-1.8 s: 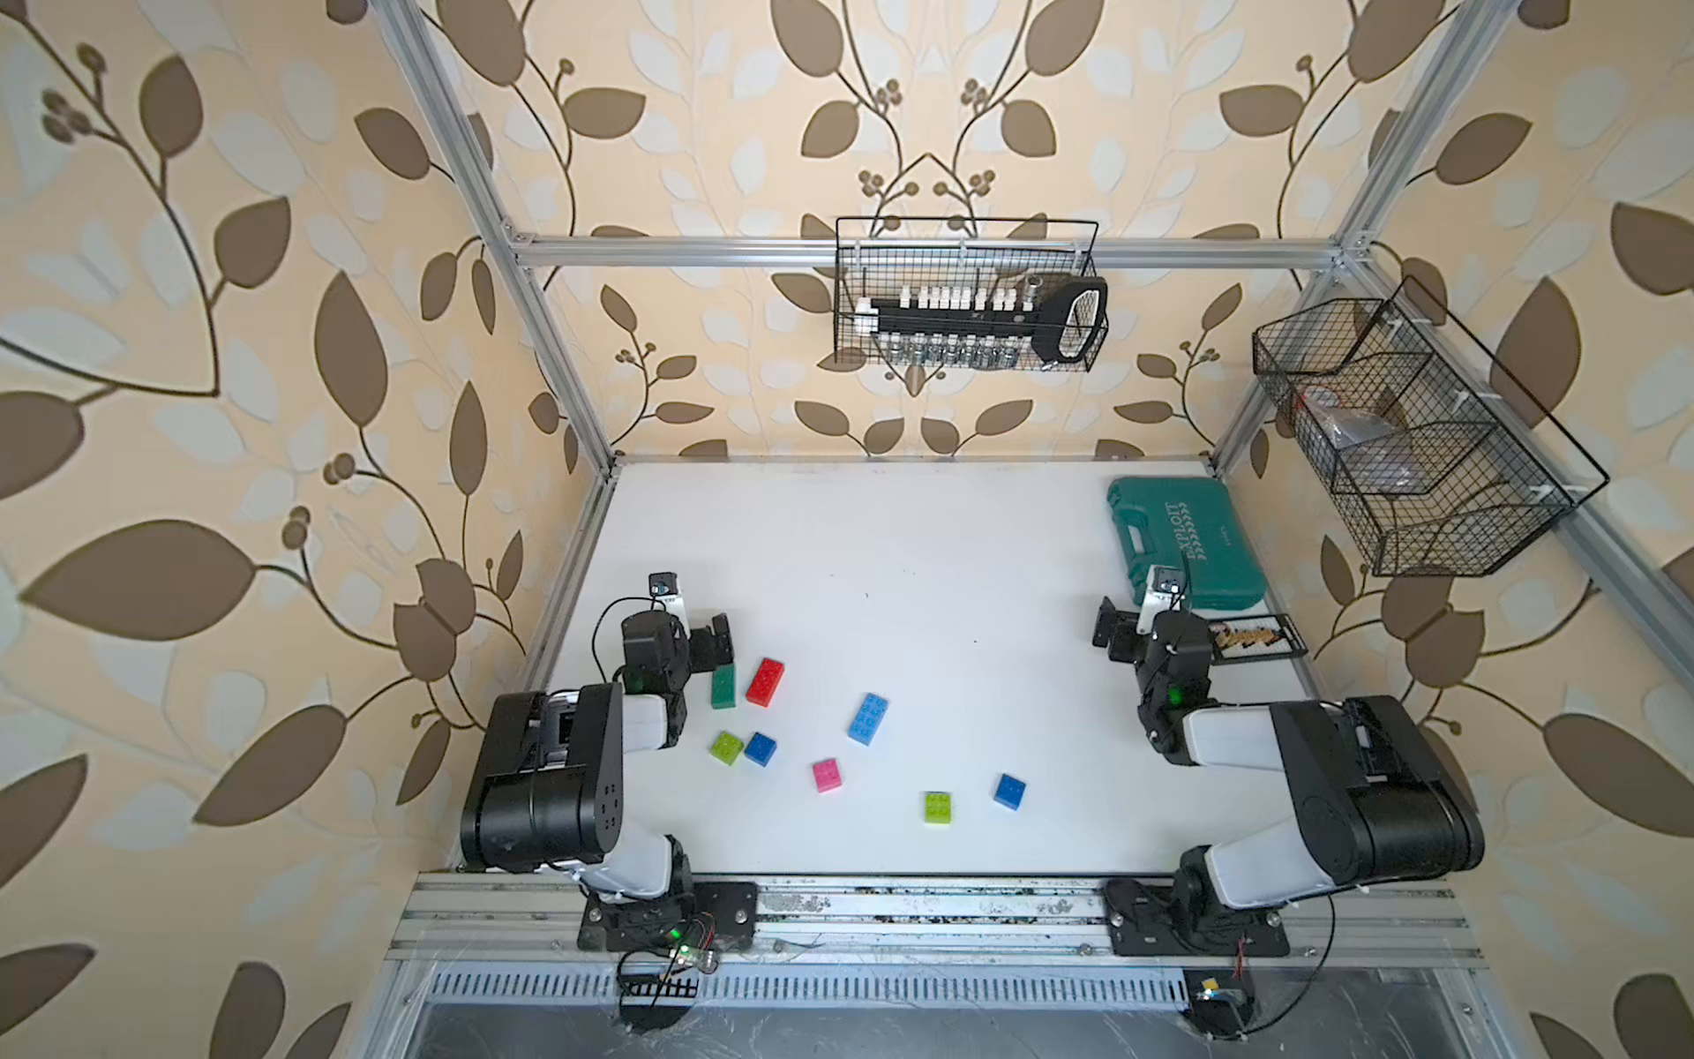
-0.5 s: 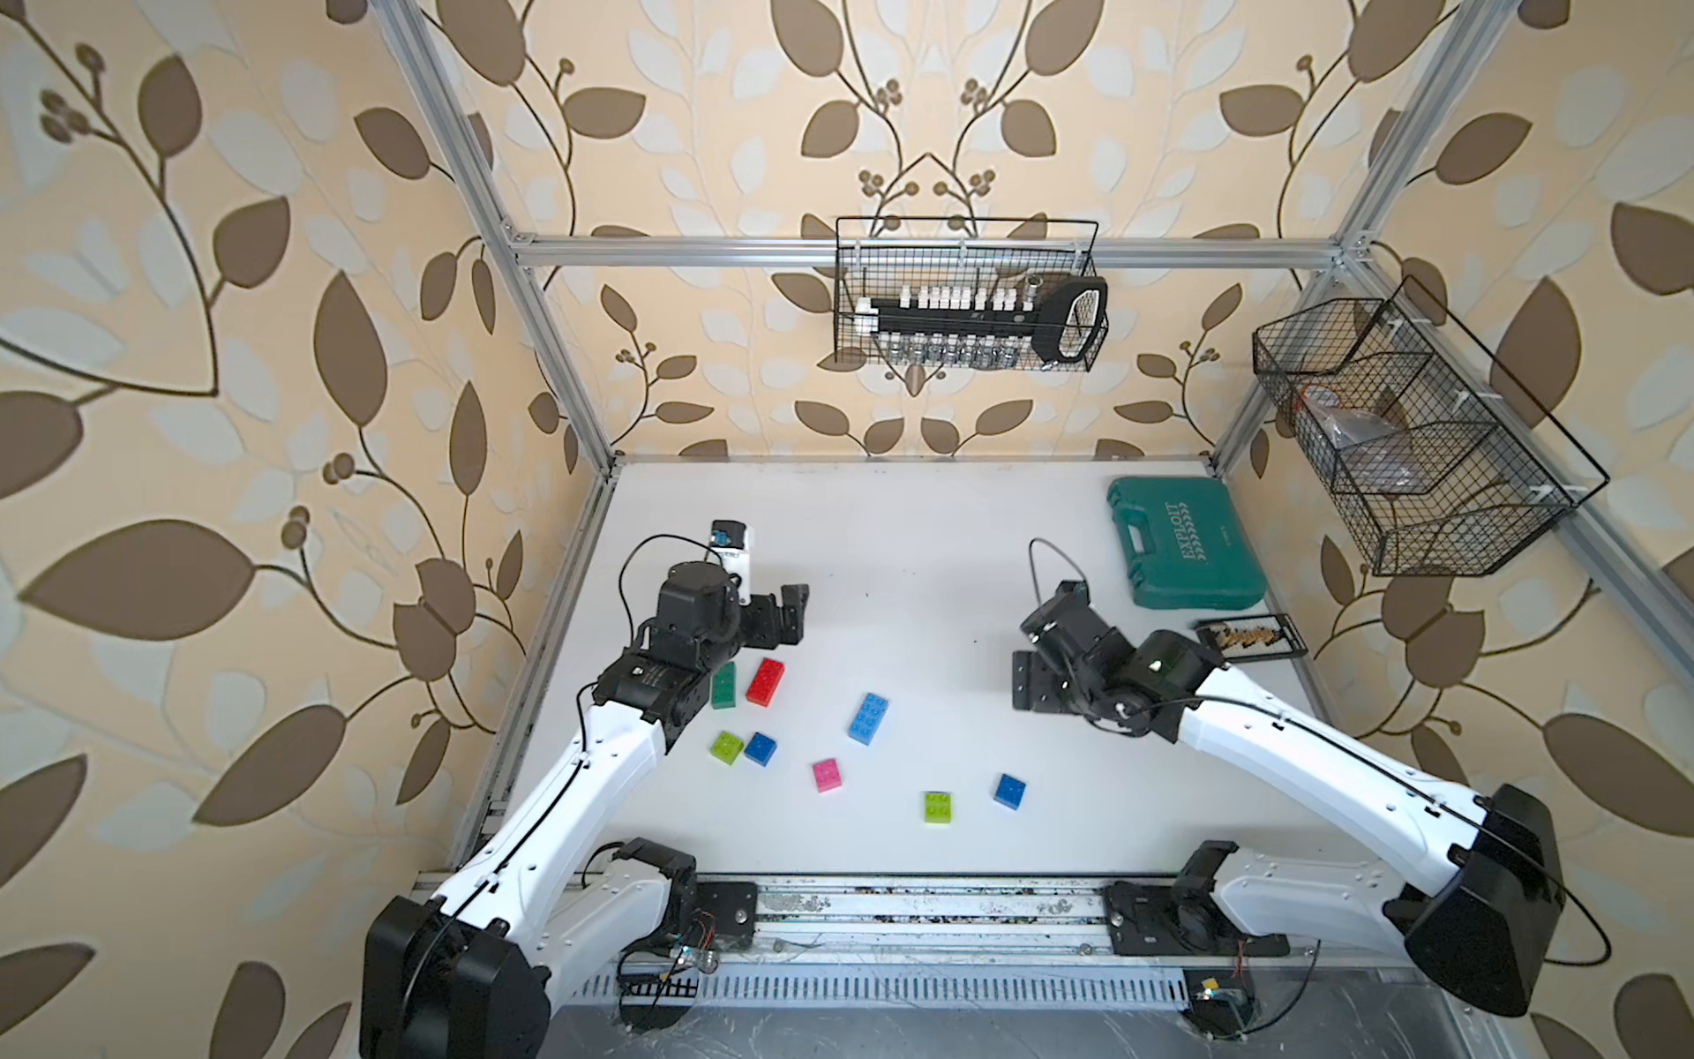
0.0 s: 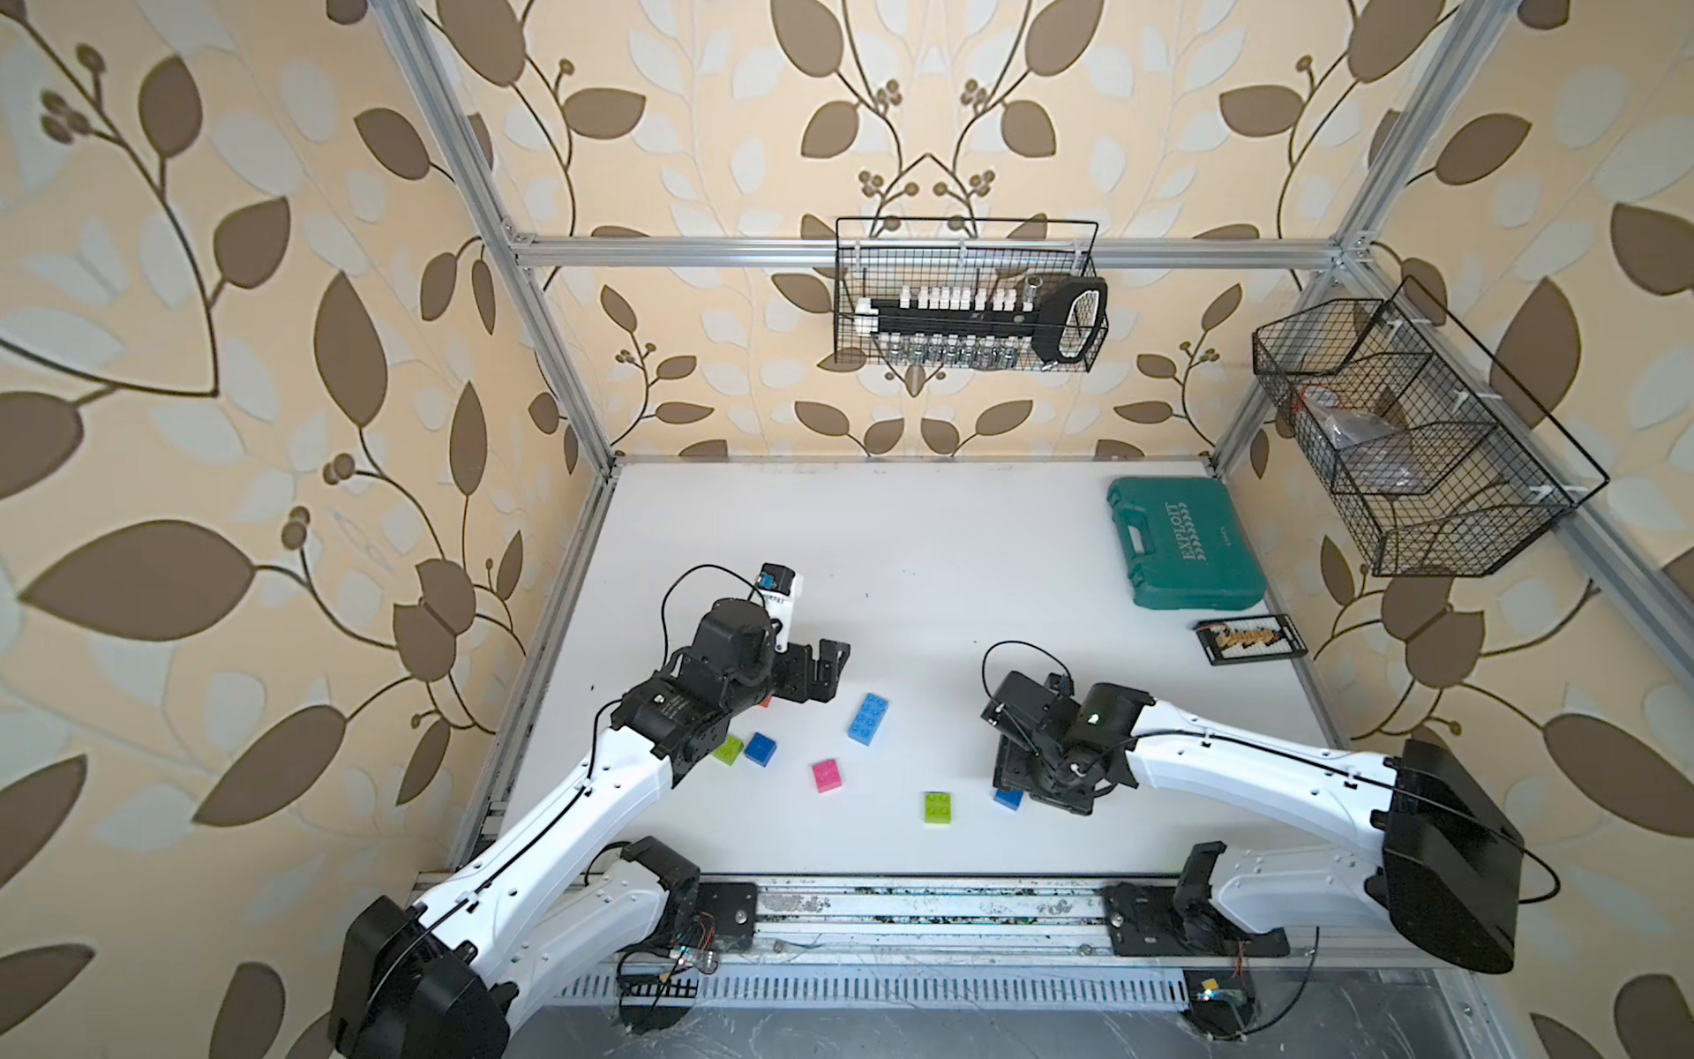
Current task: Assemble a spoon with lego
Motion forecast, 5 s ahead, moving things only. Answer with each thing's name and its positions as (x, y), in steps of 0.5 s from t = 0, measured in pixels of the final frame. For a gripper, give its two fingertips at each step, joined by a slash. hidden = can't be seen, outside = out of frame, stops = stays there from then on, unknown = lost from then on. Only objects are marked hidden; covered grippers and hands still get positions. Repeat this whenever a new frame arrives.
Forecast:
small blue lego brick: (1008, 789) (1008, 789) (1005, 787) (988, 758) hidden hidden hidden hidden (974, 733) stops
small lime green lego brick: (937, 805) (937, 805) (937, 805) (937, 805) (937, 805) (937, 805) (938, 806) (943, 807) (983, 742) (986, 715) (978, 725)
robot's left gripper: (783, 636)/(847, 650) (781, 662)/(844, 674) (786, 669)/(849, 682) (786, 680)/(850, 694) (786, 682)/(850, 696) (780, 688)/(844, 701) (775, 692)/(839, 705) (774, 697)/(838, 709) (806, 716)/(864, 740) (839, 726)/(888, 769) (842, 726)/(891, 770)
robot's right gripper: (1002, 777)/(1053, 793) (994, 782)/(1033, 793) (997, 786)/(1023, 793) (972, 746)/(991, 749) (954, 723)/(995, 723) (927, 779)/(967, 778) (920, 804)/(955, 803) (930, 807)/(949, 806) (970, 731)/(988, 729) stops

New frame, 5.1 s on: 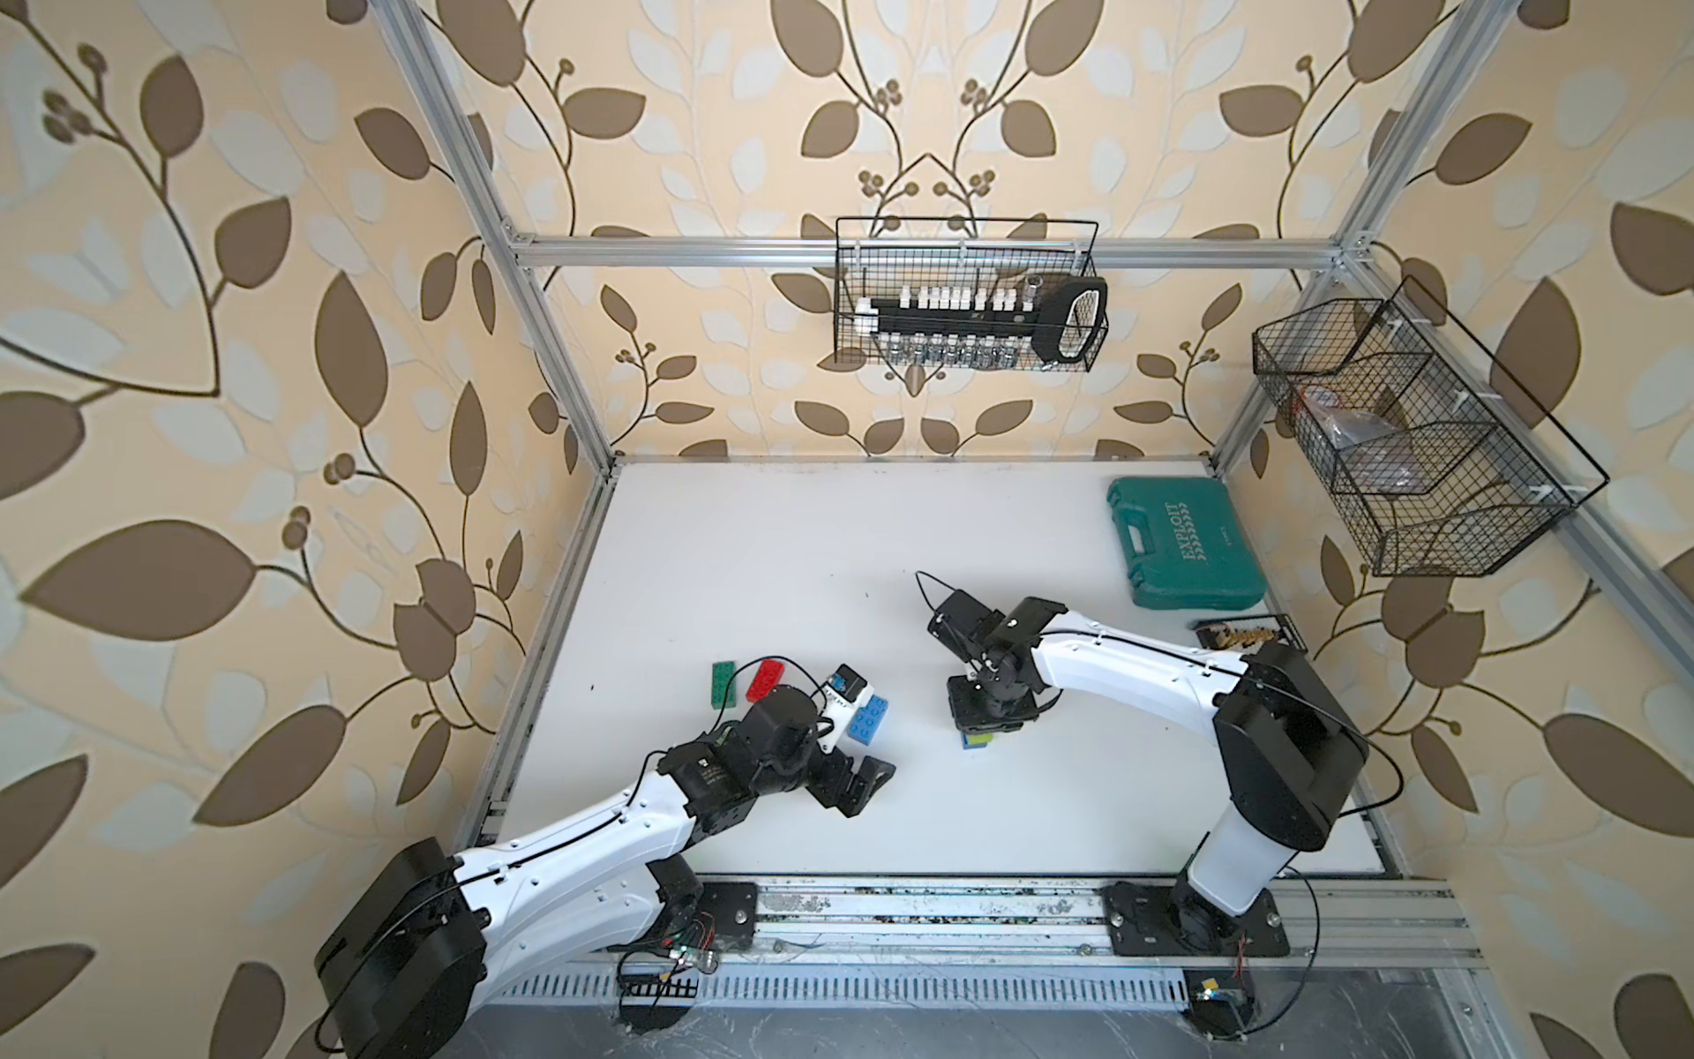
small blue lego brick: (974, 733) (974, 733) (974, 733) (966, 725) (955, 714) (953, 712) (953, 712) (953, 712) (950, 710) (946, 706) hidden
small lime green lego brick: (977, 728) (974, 728) (974, 728) (966, 720) (963, 709) (969, 701) (964, 697) (957, 702) (952, 703) (947, 700) hidden
robot's right gripper: (968, 728)/(986, 726) (964, 728)/(982, 726) (965, 727)/(983, 725) (960, 718)/(977, 719) (951, 705)/(969, 708) (969, 697)/(988, 700) (956, 691)/(974, 698) (951, 699)/(968, 706) (947, 700)/(964, 707) (942, 698)/(959, 703) (940, 688)/(958, 690)

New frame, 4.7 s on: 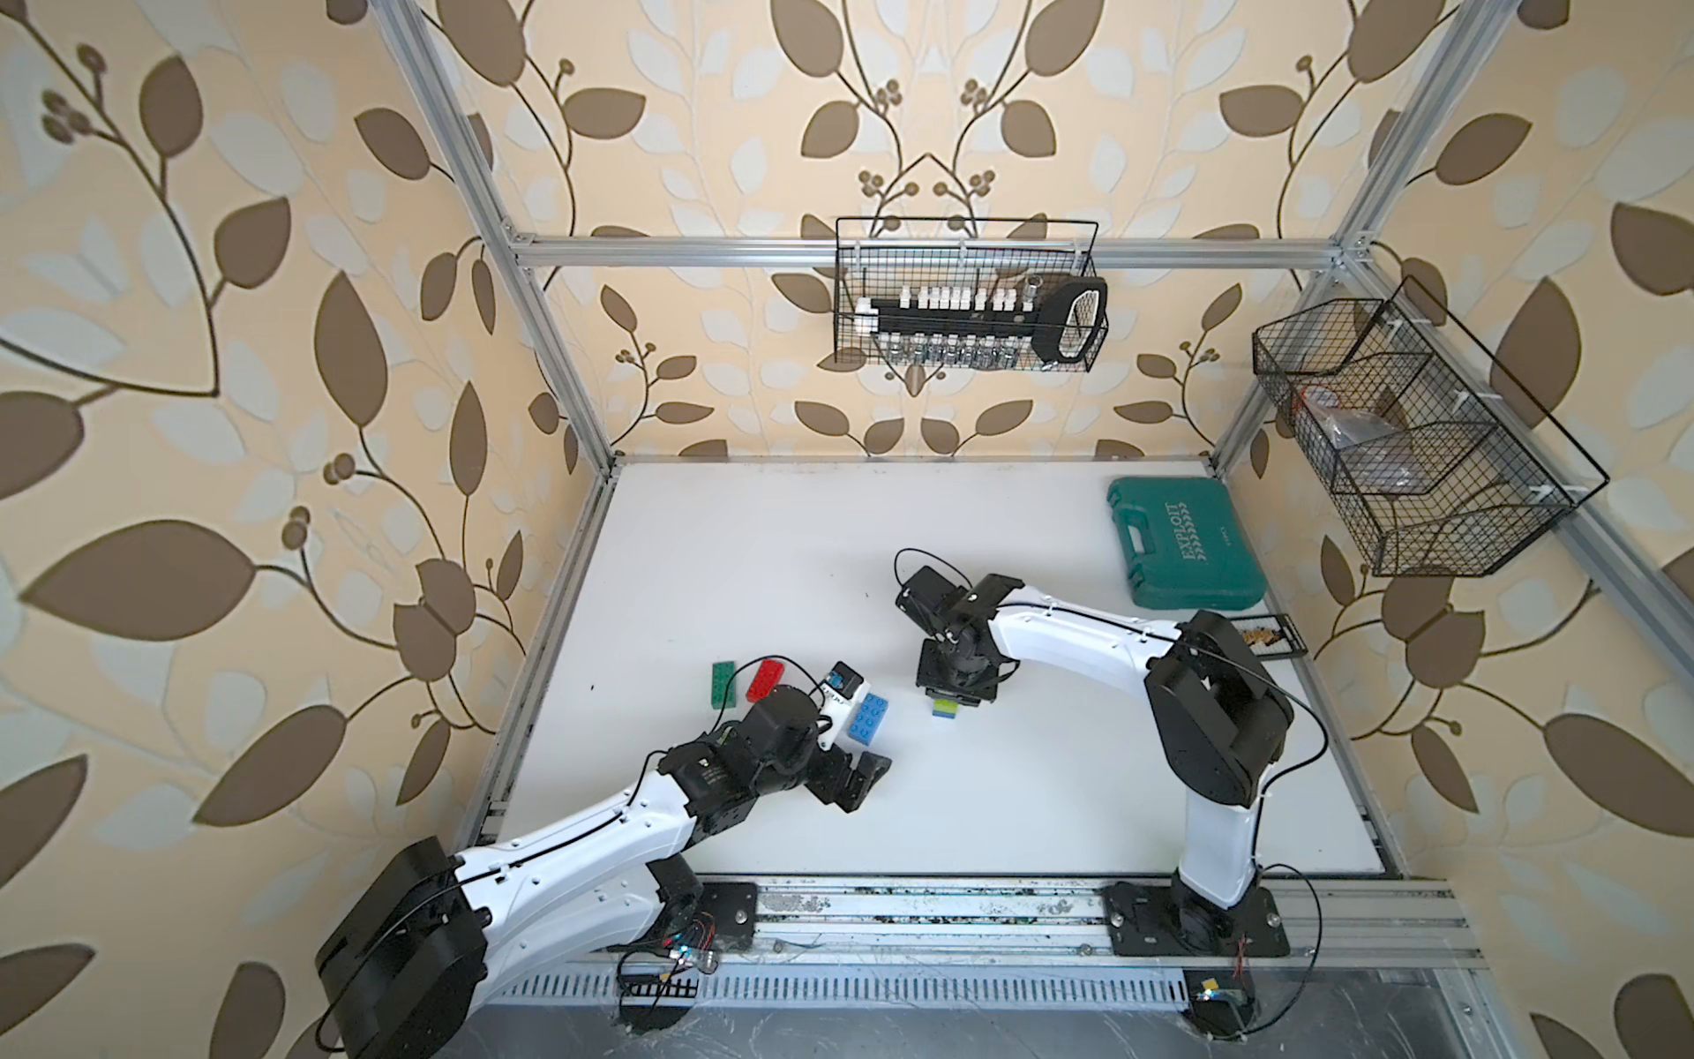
small pink lego brick: hidden hidden (826, 773) (826, 773) hidden hidden hidden (953, 680) stops
robot's left gripper: (836, 721)/(887, 763) (833, 715)/(885, 756) (779, 652)/(843, 670) (697, 619)/(761, 606) (693, 639)/(753, 619) (695, 636)/(755, 617) (770, 657)/(829, 669) (834, 697)/(881, 743) stops
robot's right gripper: (939, 696)/(956, 700) (941, 693)/(972, 694) (935, 693)/(972, 689) (853, 761)/(889, 749) (812, 778)/(845, 765) (823, 779)/(840, 772) (922, 689)/(941, 687) (952, 684)/(971, 683) stops

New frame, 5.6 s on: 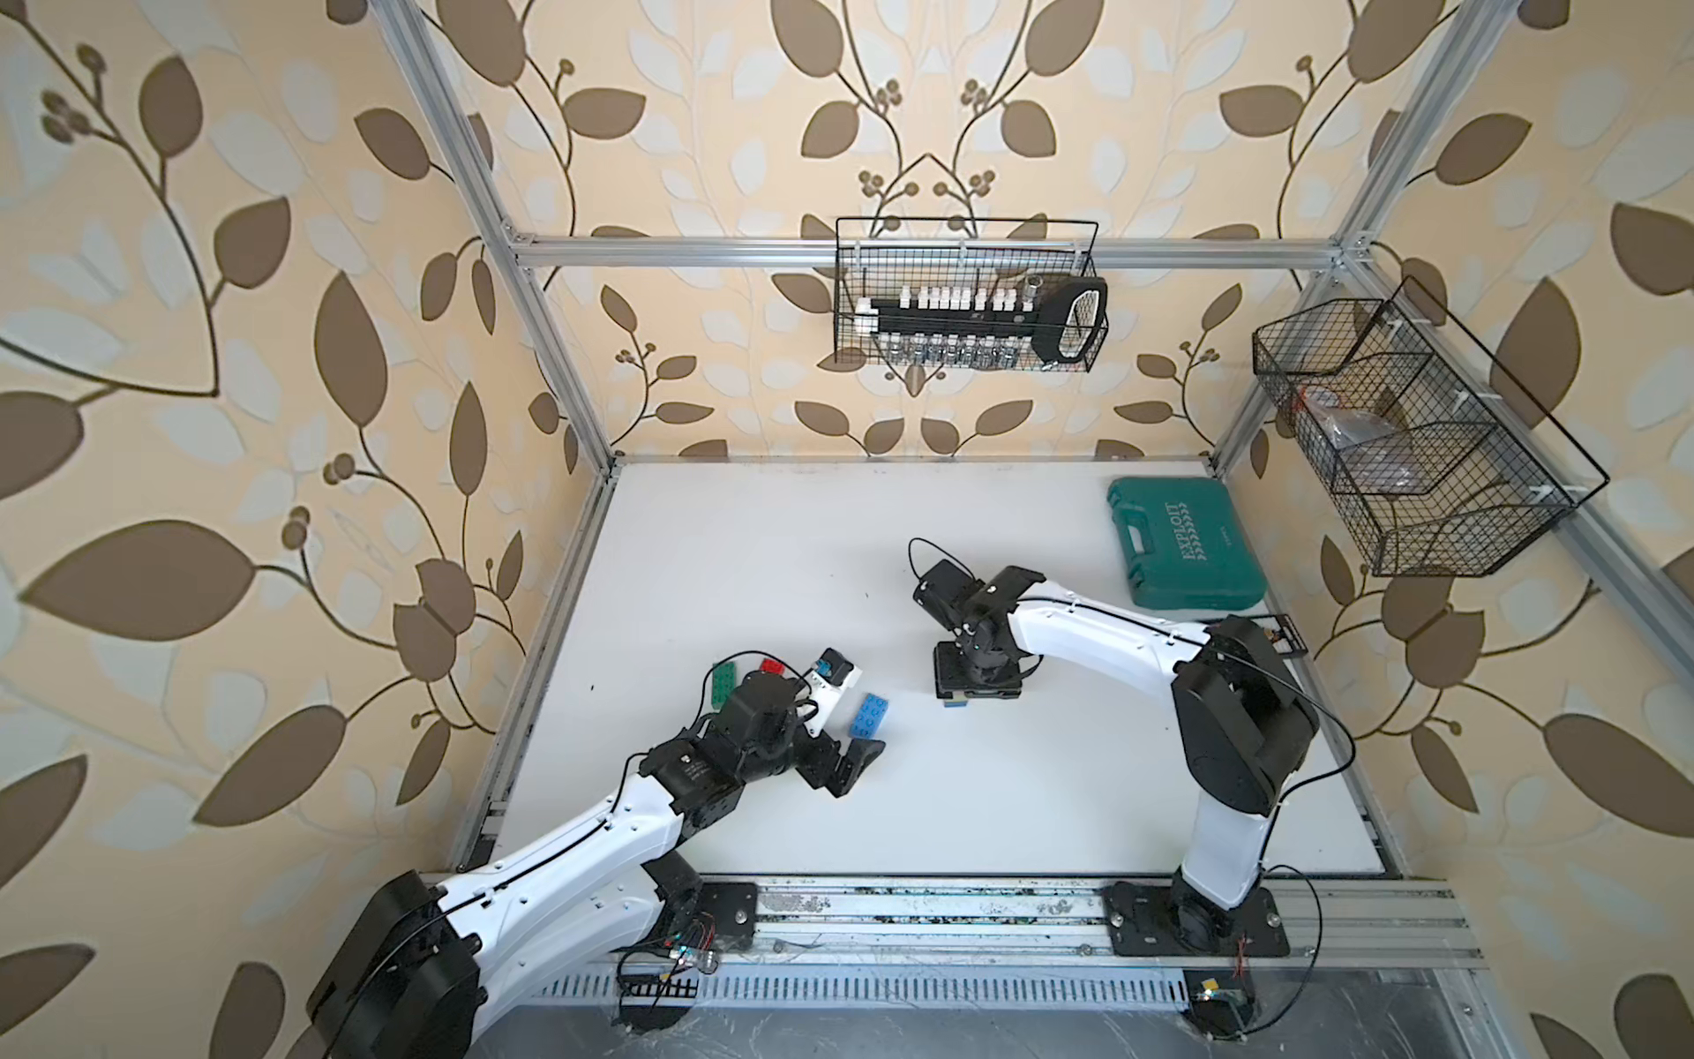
long light blue lego brick: (868, 717) (868, 717) (869, 718) (875, 720) (890, 720) (892, 717) (892, 717) (892, 717) (899, 687) (908, 649) hidden
robot's left gripper: (832, 699)/(881, 745) (799, 672)/(856, 705) (789, 667)/(848, 697) (788, 672)/(848, 702) stops
robot's right gripper: (946, 693)/(989, 693) (906, 664)/(951, 660) (864, 707)/(904, 700) (858, 724)/(898, 716) (877, 728)/(910, 720) (878, 725)/(907, 717) (879, 720)/(905, 713) (880, 725)/(906, 717) (894, 712)/(909, 703) (902, 655)/(913, 643) (933, 623)/(940, 607)

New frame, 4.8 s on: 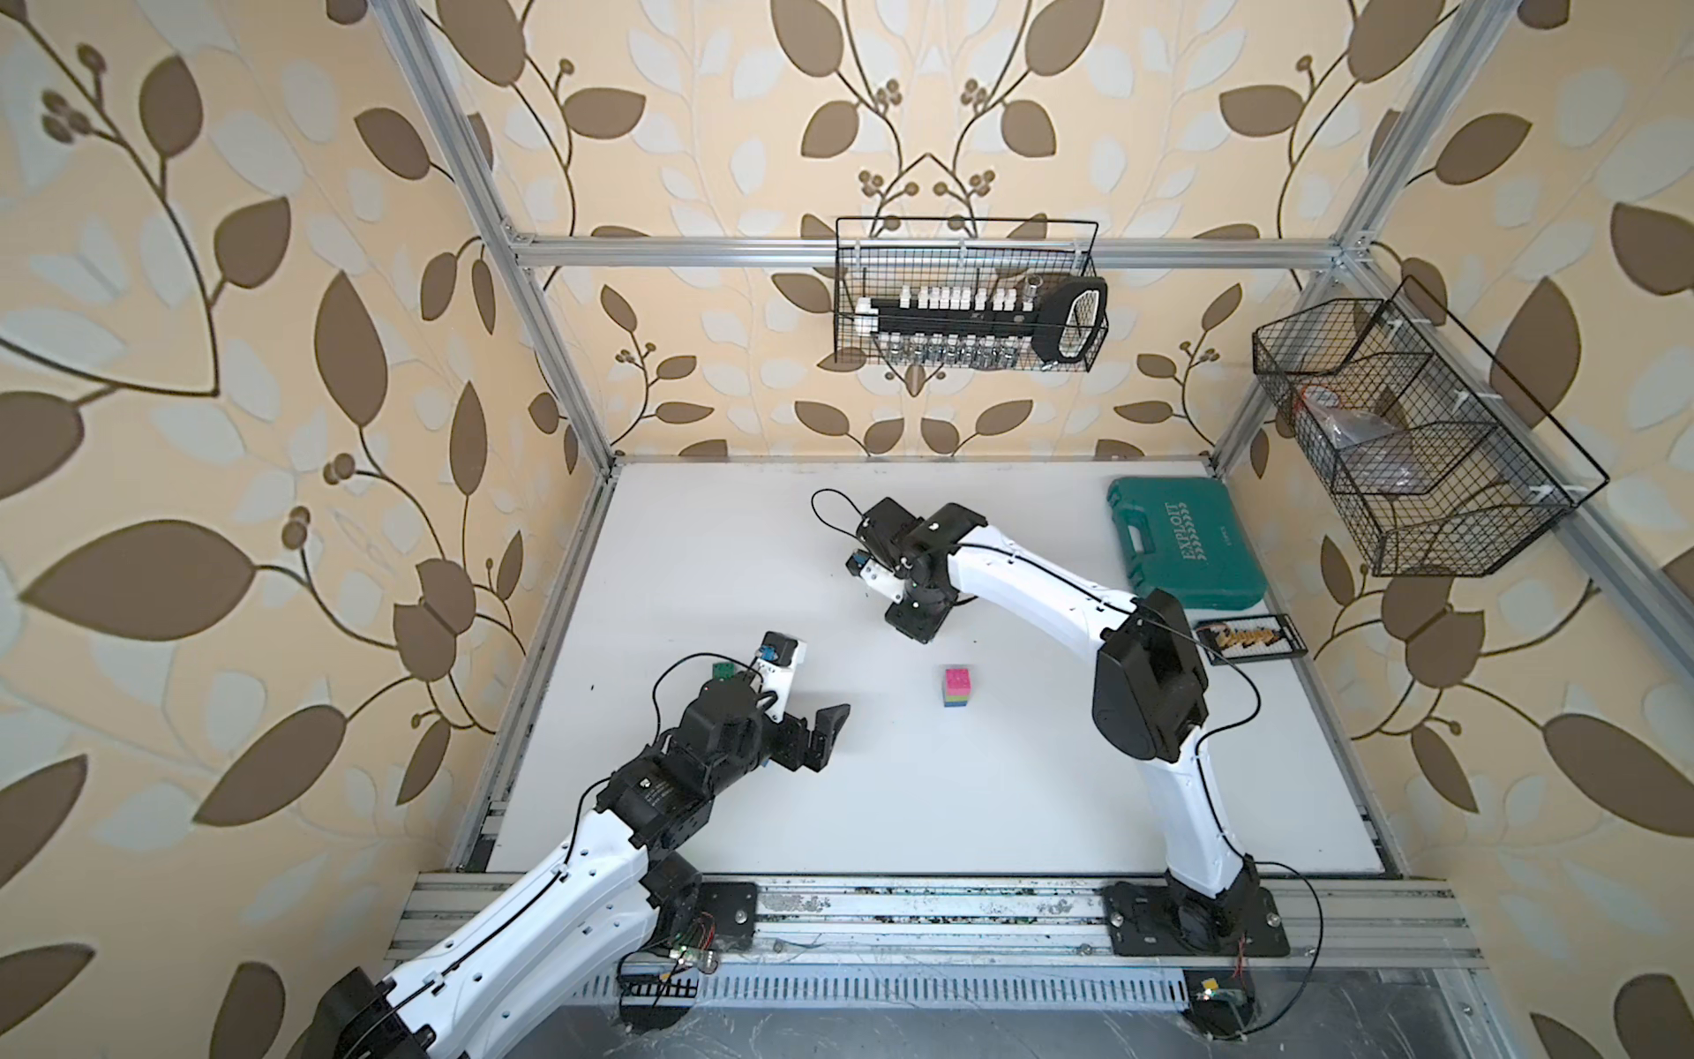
long light blue lego brick: hidden (977, 622) (973, 655) (965, 663) (960, 668) stops
robot's right gripper: (916, 629)/(925, 615) (976, 626)/(979, 608) (974, 664)/(973, 646) (963, 675)/(960, 657) (962, 677)/(960, 659) stops

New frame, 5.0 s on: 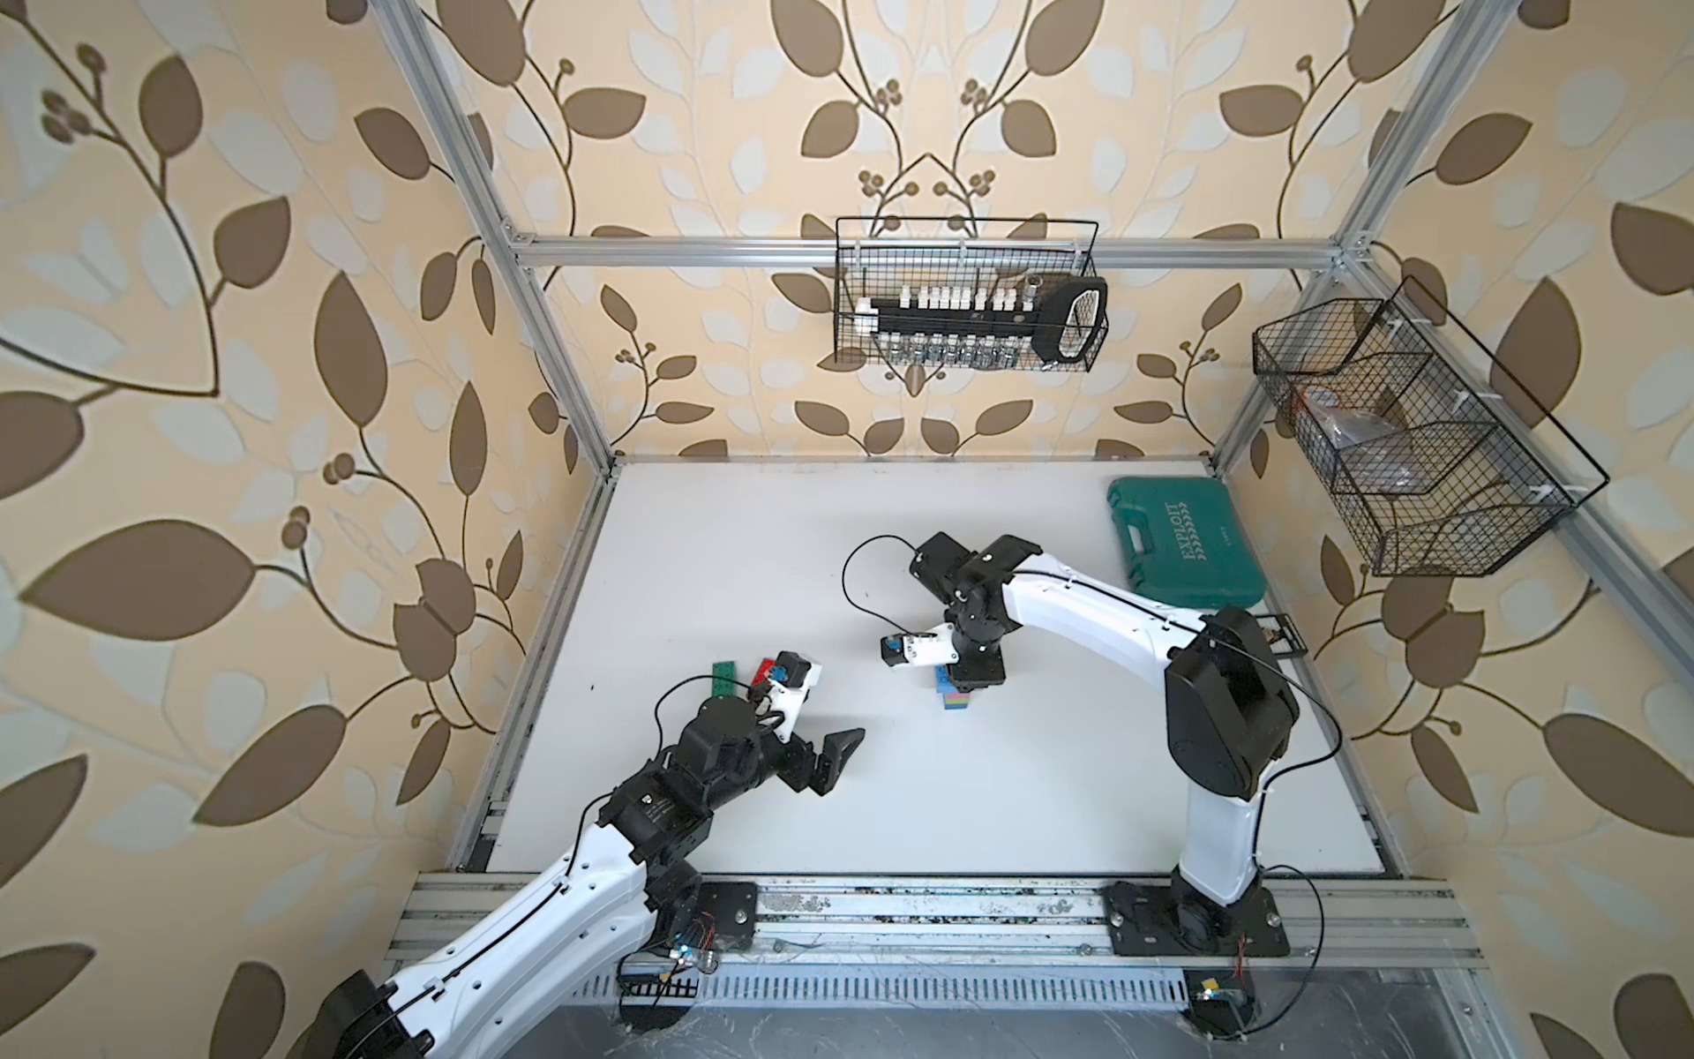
small blue lego brick: hidden hidden (760, 749) (760, 749) (760, 749) (765, 749) hidden hidden hidden hidden (911, 641)
robot's left gripper: (807, 694)/(861, 732) (805, 694)/(859, 732) (754, 655)/(819, 669) (761, 709)/(829, 710) (746, 741)/(805, 737) (757, 751)/(805, 745) (817, 712)/(841, 712) (821, 703)/(854, 711) (825, 702)/(845, 707) (883, 628)/(898, 642) (913, 632)/(919, 652)
robot's right gripper: (962, 689)/(960, 672) (958, 710)/(954, 657) (923, 623)/(947, 569) (956, 578)/(1000, 537) (968, 557)/(1015, 518) (968, 557)/(1015, 517) (977, 552)/(1024, 514) (978, 553)/(1025, 515) (979, 558)/(1026, 520) (1020, 632)/(1071, 628) (1010, 667)/(1049, 684)

